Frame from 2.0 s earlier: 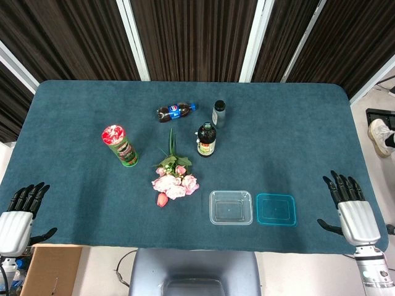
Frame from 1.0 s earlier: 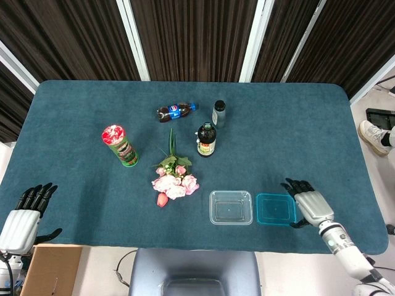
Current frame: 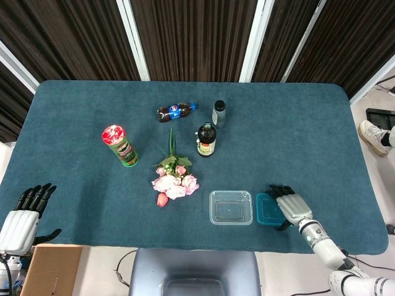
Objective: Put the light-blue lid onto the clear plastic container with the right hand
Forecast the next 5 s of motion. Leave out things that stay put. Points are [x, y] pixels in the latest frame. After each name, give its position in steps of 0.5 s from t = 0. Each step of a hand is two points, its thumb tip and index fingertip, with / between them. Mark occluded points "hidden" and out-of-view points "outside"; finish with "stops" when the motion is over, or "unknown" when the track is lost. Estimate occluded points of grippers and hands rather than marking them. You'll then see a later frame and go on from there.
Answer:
light-blue plastic lid: [276, 210] [276, 209] [276, 208] [275, 206] [272, 197] [249, 196] [233, 202] [232, 207] stops
right robot hand: [275, 229]/[265, 192] [276, 227]/[267, 191] [275, 226]/[267, 190] [275, 224]/[267, 187] [271, 216]/[265, 178] [248, 216]/[241, 176] [234, 222]/[225, 183] [234, 227]/[225, 189] stops

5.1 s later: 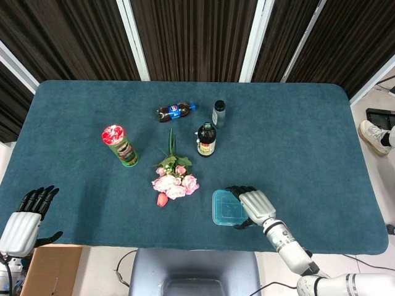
right robot hand: [234, 226]/[225, 189] [233, 227]/[224, 189] [233, 228]/[224, 190] [234, 227]/[224, 190] [235, 226]/[225, 189] [237, 227]/[225, 188] [240, 226]/[227, 187] [243, 226]/[229, 187] [250, 223]/[234, 186] [251, 216]/[235, 188] [249, 214]/[234, 193]

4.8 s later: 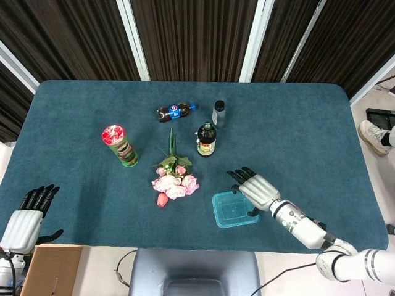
right robot hand: [248, 213]/[234, 192] [250, 216]/[235, 195] [250, 217]/[235, 196] [249, 216]/[235, 196] [247, 216]/[232, 195] [236, 215]/[220, 194] [232, 219]/[218, 198] stops

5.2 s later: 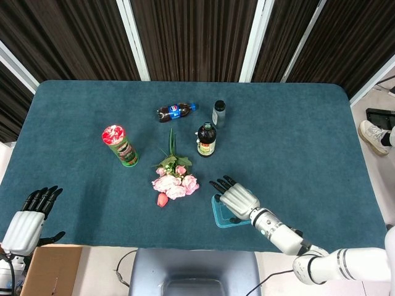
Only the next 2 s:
right robot hand: [230, 220]/[218, 201] [230, 220]/[218, 201] [235, 218]/[220, 197] [273, 213]/[260, 171] [313, 228]/[314, 184]

